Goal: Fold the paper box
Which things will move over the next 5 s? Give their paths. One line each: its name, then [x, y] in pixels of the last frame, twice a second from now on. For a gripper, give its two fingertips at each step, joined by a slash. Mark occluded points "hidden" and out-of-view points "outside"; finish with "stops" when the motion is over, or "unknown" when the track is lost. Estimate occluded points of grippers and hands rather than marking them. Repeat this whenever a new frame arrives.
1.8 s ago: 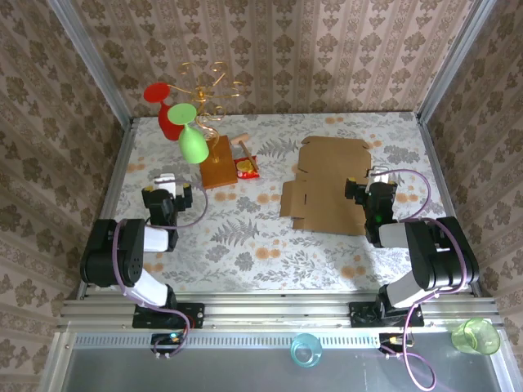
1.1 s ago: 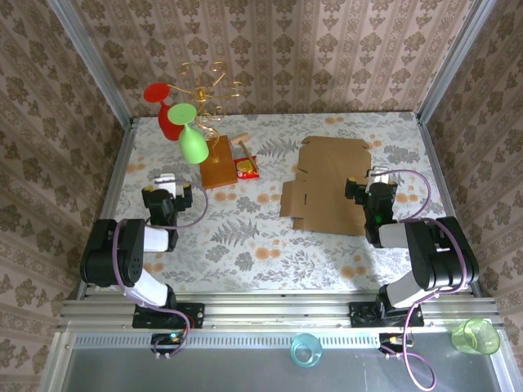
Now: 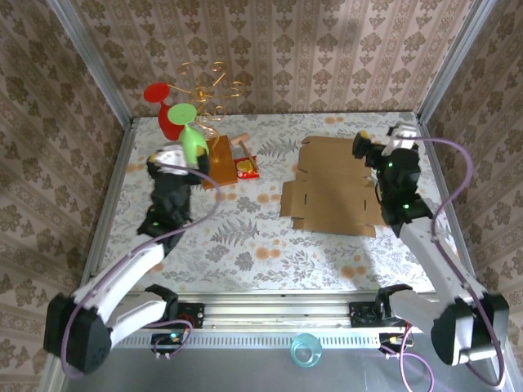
brown cardboard box: [333, 188] [333, 188] [333, 188] [333, 182] [333, 170] [332, 158] [331, 165] [330, 171] stops
robot's left gripper: [162, 153]/[197, 148] [232, 204]/[247, 202] [252, 212]/[266, 210] [254, 212]/[268, 210] [254, 211]/[267, 209] [252, 207]/[266, 206] [241, 196]/[257, 195] [262, 210]/[276, 206] [278, 204]/[288, 198] [270, 176]/[280, 171] [278, 164]/[291, 161]
robot's right gripper: [365, 133]/[398, 139] [333, 222]/[342, 230] [333, 226]/[337, 238] [331, 217]/[332, 227] [334, 217]/[334, 217] [341, 176]/[341, 176] [348, 158]/[348, 158] [327, 205]/[332, 216] [322, 203]/[322, 217] [320, 201]/[319, 212] [328, 206]/[328, 217]

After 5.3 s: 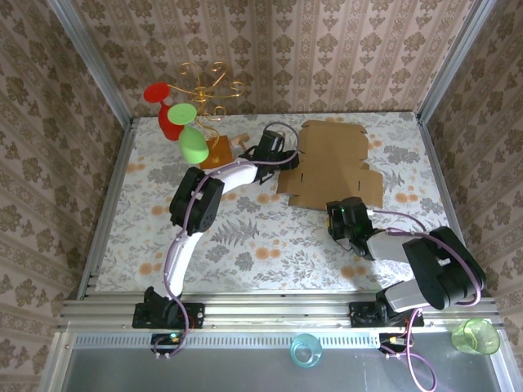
brown cardboard box: [330, 169] [331, 169] [332, 168] [332, 167] [342, 160] [365, 144] [375, 150] [352, 171] [337, 182] [334, 182] [333, 178]
robot's left gripper: [281, 160]/[295, 158] [287, 159]/[300, 159] [287, 165]/[299, 165] [288, 166]/[299, 165] [286, 167]/[298, 166] [270, 158]/[287, 157] [248, 149]/[266, 148] [241, 161]/[257, 158] [270, 163]/[282, 156] [287, 171]/[297, 162] [292, 168]/[302, 160]
robot's right gripper: [328, 206]/[329, 218] [330, 205]/[331, 218] [332, 202]/[331, 214] [334, 200]/[333, 208] [338, 199]/[338, 199] [354, 160]/[354, 160] [366, 142]/[366, 142] [329, 151]/[329, 151] [325, 152]/[325, 152] [326, 147]/[326, 147] [329, 147]/[329, 147]

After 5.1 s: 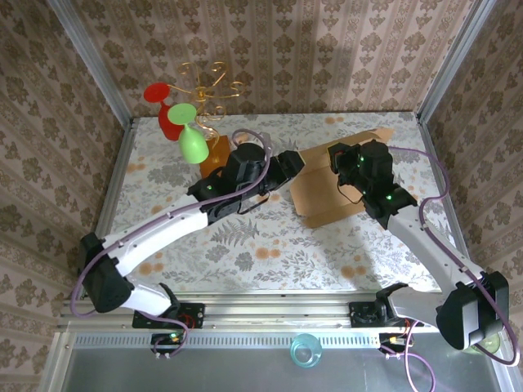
brown cardboard box: [333, 177] [333, 177] [330, 179] [328, 181] [325, 183] [313, 186] [299, 189] [299, 189] [299, 189] [299, 189] [309, 186]
robot's left gripper: [291, 168]/[302, 160] [295, 157]/[307, 149] [296, 162]/[307, 153] [295, 160]/[305, 150] [300, 158]/[304, 154] [292, 160]/[292, 160] [285, 160]/[285, 160] [284, 158]/[284, 158] [283, 159]/[283, 158] [283, 159]/[283, 159] [239, 164]/[245, 157]
robot's right gripper: [329, 148]/[329, 148] [329, 148]/[329, 148] [328, 148]/[328, 148] [325, 150]/[325, 150] [322, 152]/[322, 152] [322, 156]/[321, 166] [315, 155]/[312, 165] [314, 161]/[310, 172] [309, 156]/[306, 164] [308, 154]/[308, 154] [324, 147]/[324, 148]

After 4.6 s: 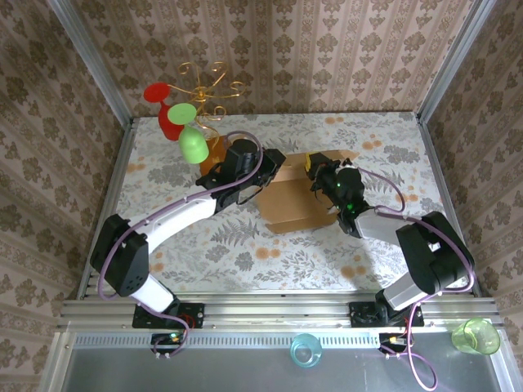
brown cardboard box: [300, 189] [311, 185] [313, 194] [314, 195] [315, 194] [317, 193] [315, 195] [313, 200] [315, 203] stops
robot's left gripper: [282, 160]/[284, 157] [236, 169]/[241, 163] [254, 188]/[258, 184] [266, 187]/[270, 184] [273, 188]/[277, 184] [279, 190]/[286, 186] [272, 199]/[280, 194] [252, 208]/[258, 202] [247, 199]/[254, 194] [249, 202]/[257, 199] [257, 201]/[263, 201]
robot's right gripper: [308, 153]/[308, 154] [326, 146]/[326, 146] [330, 153]/[330, 153] [333, 155]/[333, 155] [333, 152]/[333, 152] [334, 150]/[334, 150] [331, 152]/[331, 152] [318, 158]/[318, 158] [312, 163]/[312, 163] stops

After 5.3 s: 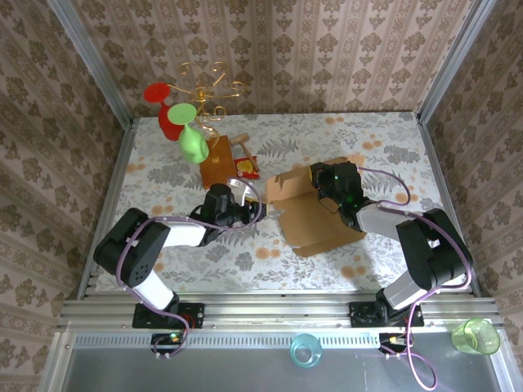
brown cardboard box: [316, 205] [318, 206] [320, 206] [320, 207] [323, 208] [327, 210] [328, 211] [324, 209] [314, 203] [309, 199] [307, 198]
robot's left gripper: [258, 202]/[267, 205] [270, 198]/[279, 204] [260, 200]/[268, 207] [257, 194]/[265, 199] [268, 193]/[276, 198] [276, 195]/[284, 202] [281, 195]/[289, 202] [284, 193]/[290, 199] [275, 187]/[283, 192] [272, 184]/[279, 188] [270, 181]/[278, 184]

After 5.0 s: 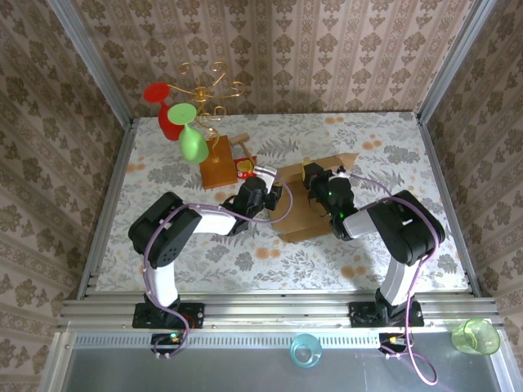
brown cardboard box: [307, 198] [305, 199] [303, 199] [301, 199] [298, 198] [298, 197] [283, 202] [278, 205] [276, 209] stops
robot's left gripper: [270, 181]/[278, 184] [269, 180]/[270, 180] [269, 178]/[269, 178] [266, 177]/[267, 177] [265, 175]/[266, 176] [262, 176]/[263, 176] [248, 177]/[248, 177] [243, 183]/[243, 183] stops
robot's right gripper: [303, 164]/[303, 164] [300, 164]/[300, 164] [300, 163]/[300, 163] [296, 164]/[296, 167] [293, 167]/[293, 172] [299, 167]/[298, 176] [319, 161]/[322, 172] [330, 171]/[335, 178] [314, 162]/[320, 170] [305, 168]/[312, 176] [305, 169]/[306, 171]

